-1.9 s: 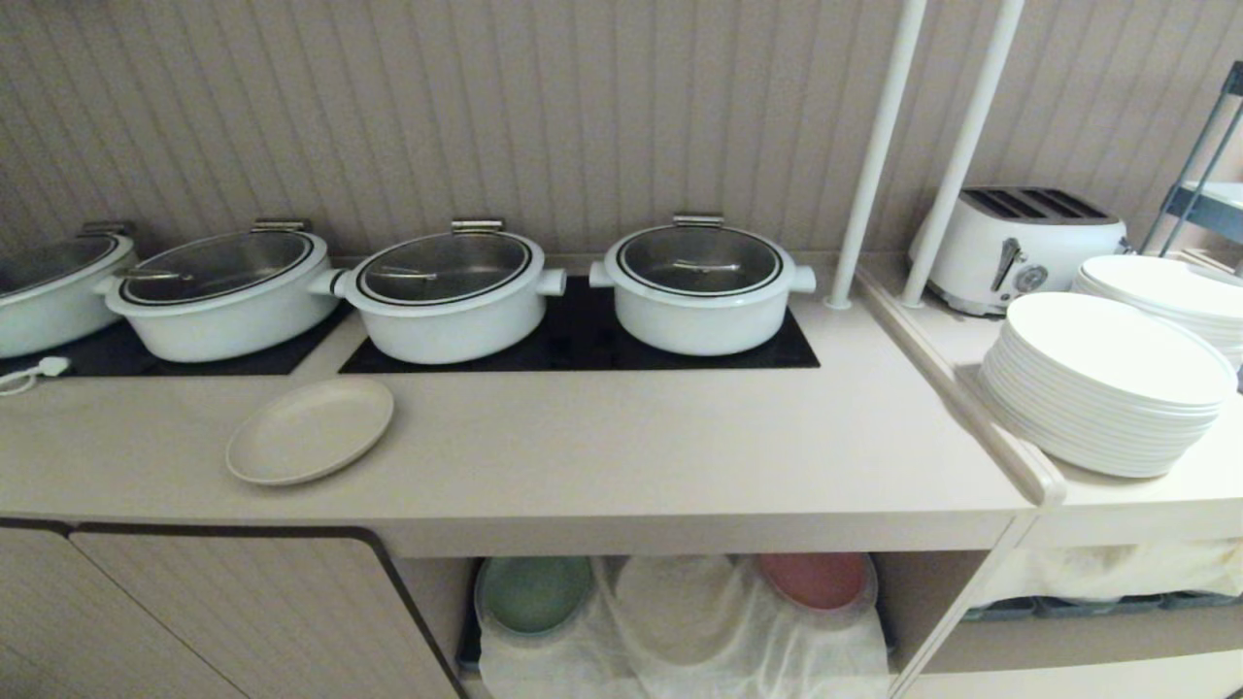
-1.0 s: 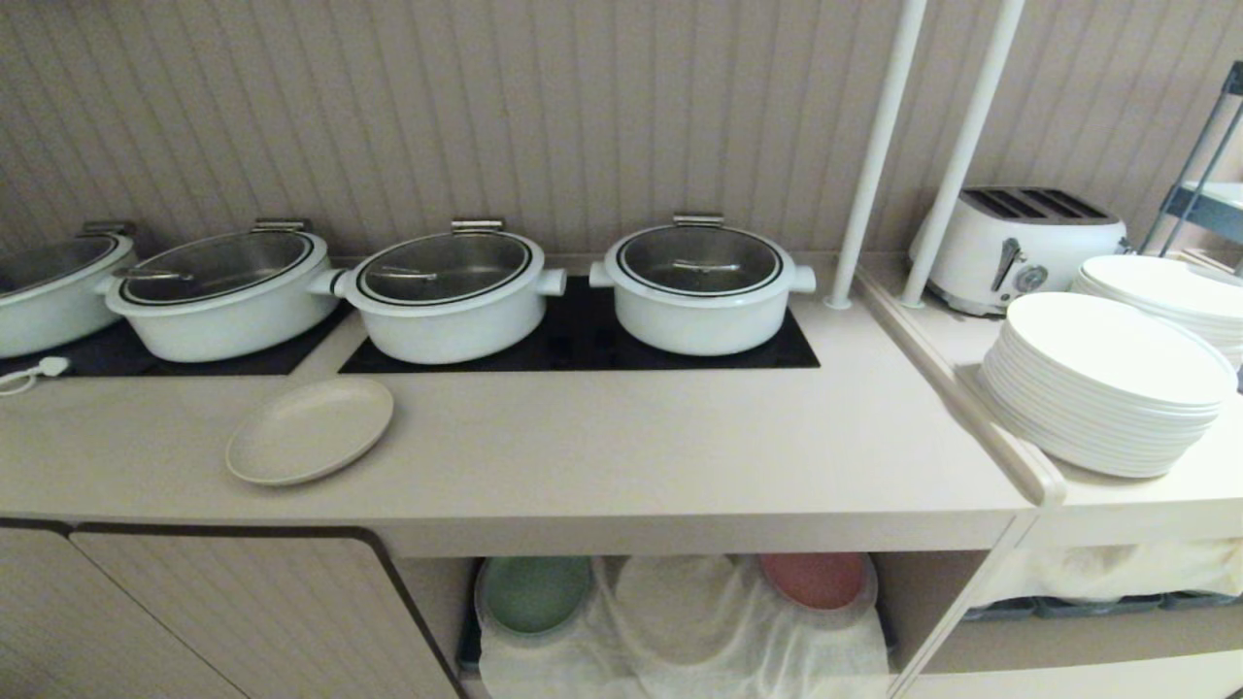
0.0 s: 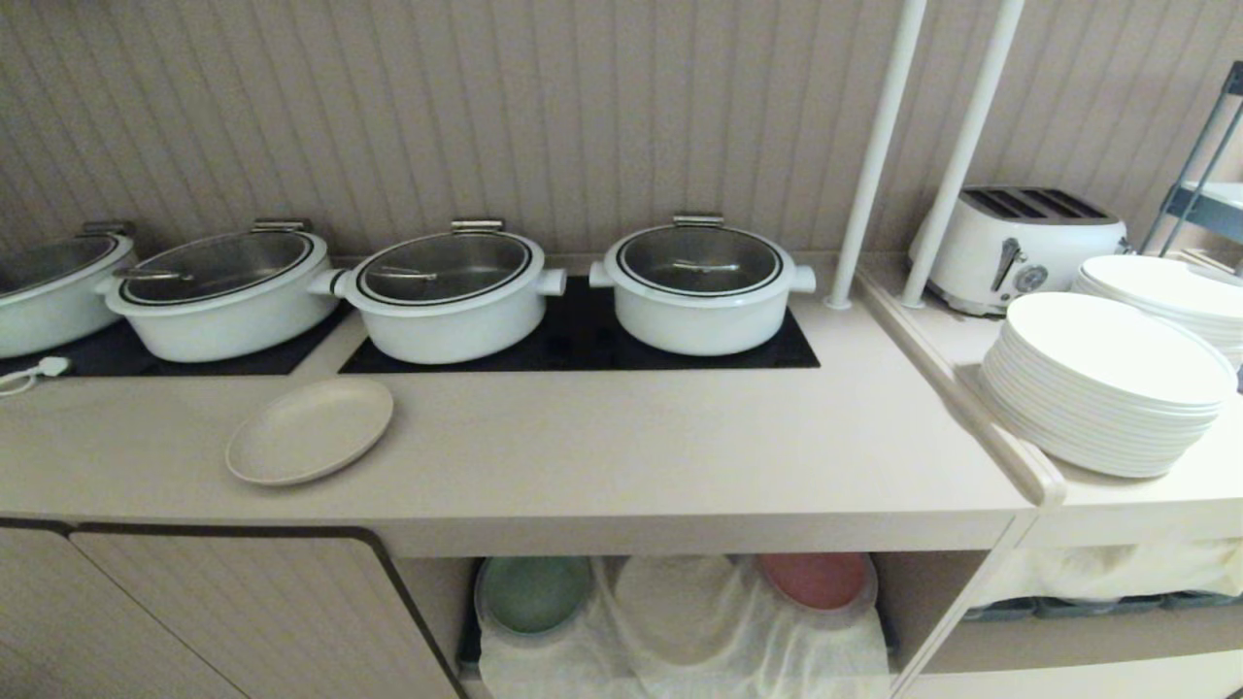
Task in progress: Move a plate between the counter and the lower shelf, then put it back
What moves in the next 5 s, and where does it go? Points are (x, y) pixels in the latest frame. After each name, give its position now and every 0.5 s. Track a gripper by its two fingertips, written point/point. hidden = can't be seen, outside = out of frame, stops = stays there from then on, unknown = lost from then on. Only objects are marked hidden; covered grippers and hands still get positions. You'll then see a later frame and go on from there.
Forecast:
beige plate: (311, 431) (311, 431) (311, 431) (309, 431) (352, 431) (420, 432) (493, 433) (567, 434) (640, 436) (697, 437) (710, 434)

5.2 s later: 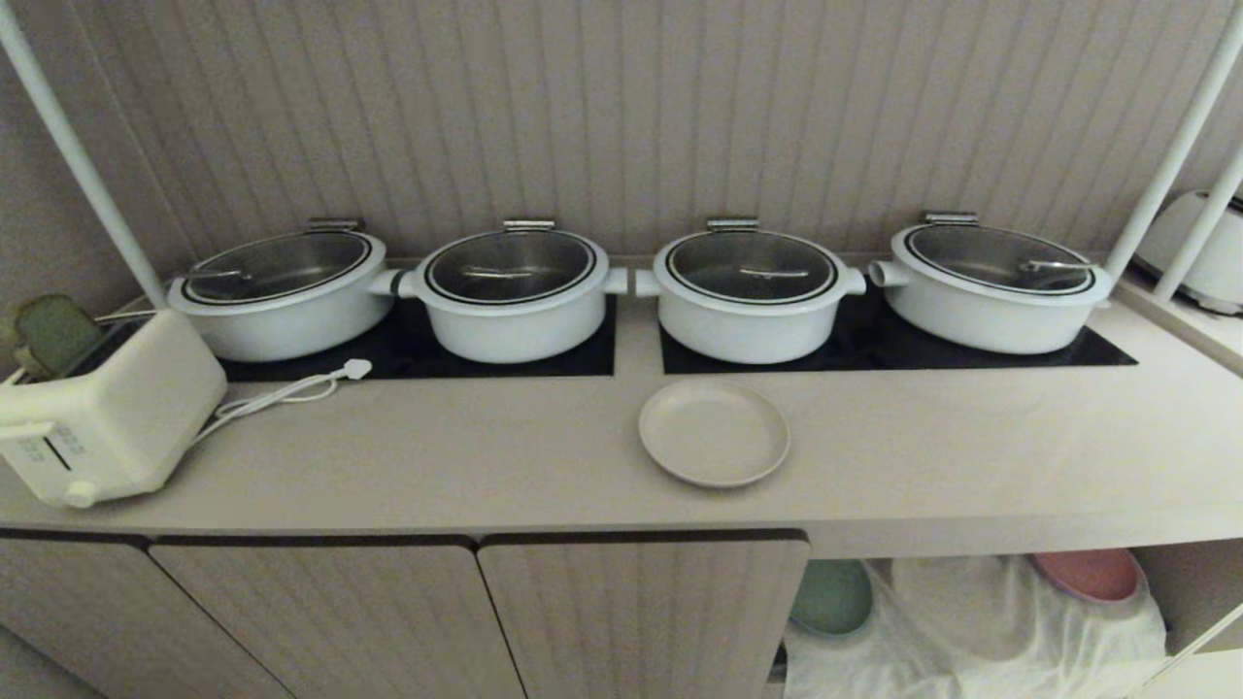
beige plate: (713, 433) (713, 433) (715, 444) (722, 480) (726, 497) stops
robot's right gripper: outside outside outside outside outside outside outside outside outside outside (1069, 565)/(1072, 564)

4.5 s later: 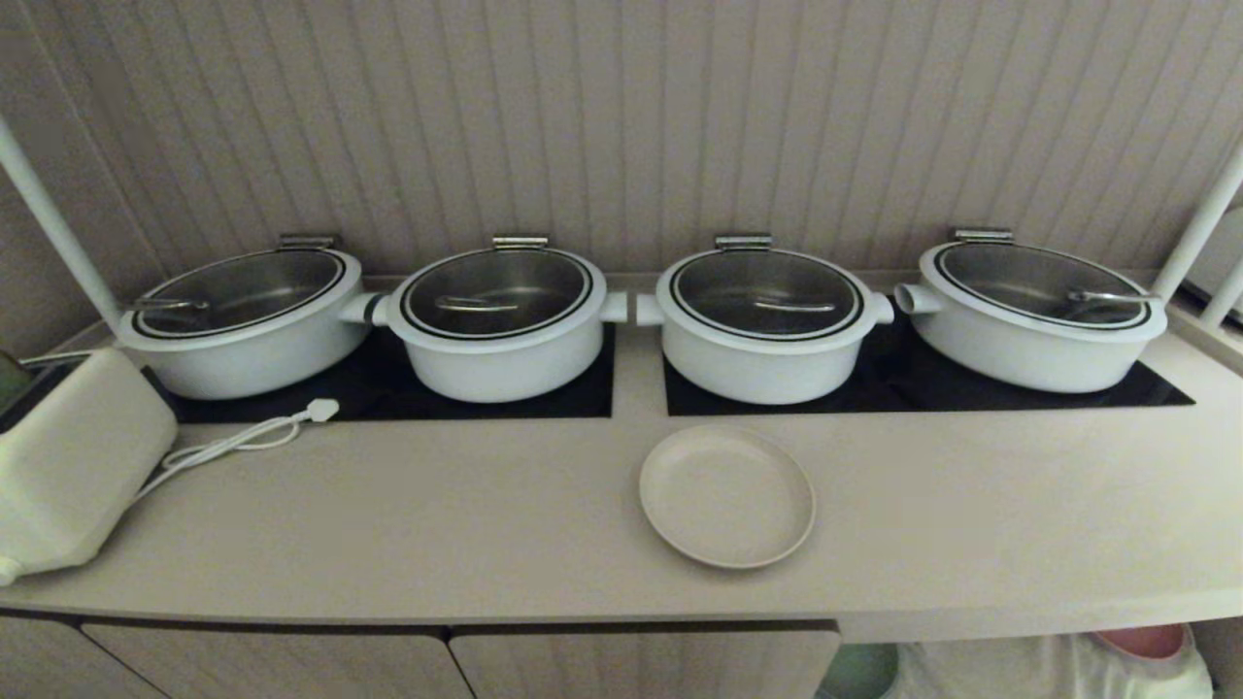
robot's right gripper: outside (1062, 568)/(1065, 566) (923, 518)/(925, 517) (856, 511)/(858, 510) (832, 486)/(834, 485) (807, 498)/(836, 490) (790, 503)/(846, 487) (786, 497)/(851, 475) (775, 506)/(843, 484) (769, 507)/(838, 485) (765, 511)/(835, 488)

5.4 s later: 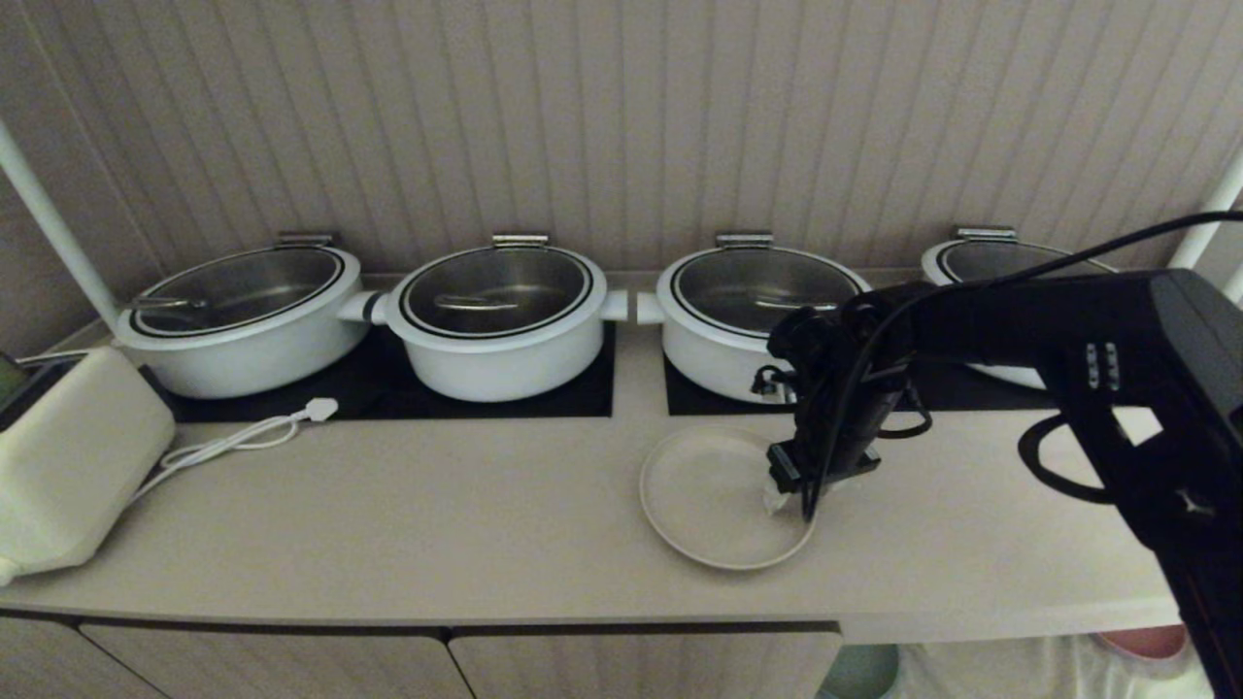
beige plate: (726, 497) (723, 512) (721, 525) (725, 523) (743, 533) (778, 553) (829, 598) (888, 652) (938, 691) (954, 696) (962, 697)
robot's right gripper: (773, 511)/(825, 494) (794, 502)/(800, 501) (795, 501)/(801, 499) (806, 501)/(812, 501) (831, 508)/(836, 509) (875, 537)/(881, 538) (943, 582)/(949, 583) (1033, 663)/(1039, 663) outside outside outside

